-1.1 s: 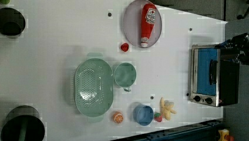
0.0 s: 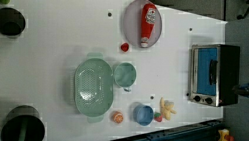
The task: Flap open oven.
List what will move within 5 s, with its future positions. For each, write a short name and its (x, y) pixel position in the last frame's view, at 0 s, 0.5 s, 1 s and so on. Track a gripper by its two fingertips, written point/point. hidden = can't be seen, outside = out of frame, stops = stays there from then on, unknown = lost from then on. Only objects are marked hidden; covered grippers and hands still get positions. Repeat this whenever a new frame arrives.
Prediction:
blue oven door with black handle: (207, 72) (207, 72) (207, 72) (207, 72) (207, 72) (207, 72) (207, 72) (205, 71) (199, 71) (190, 71) (186, 71)
robot gripper: (233, 88)/(233, 91) (230, 87)/(230, 90) (230, 82)/(230, 85) (230, 78)/(230, 80) (224, 75)/(224, 77) (215, 74)/(215, 76) (214, 73)/(214, 75) (209, 73)/(209, 75) (197, 72)/(197, 74) (184, 72)/(184, 74) (178, 72)/(178, 75)

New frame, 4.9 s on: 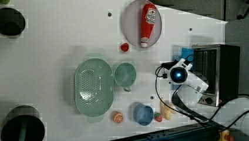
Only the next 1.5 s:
robot gripper: (178, 72)/(178, 75) (185, 71)/(185, 73) (194, 69)/(194, 71) (200, 67)/(200, 70)

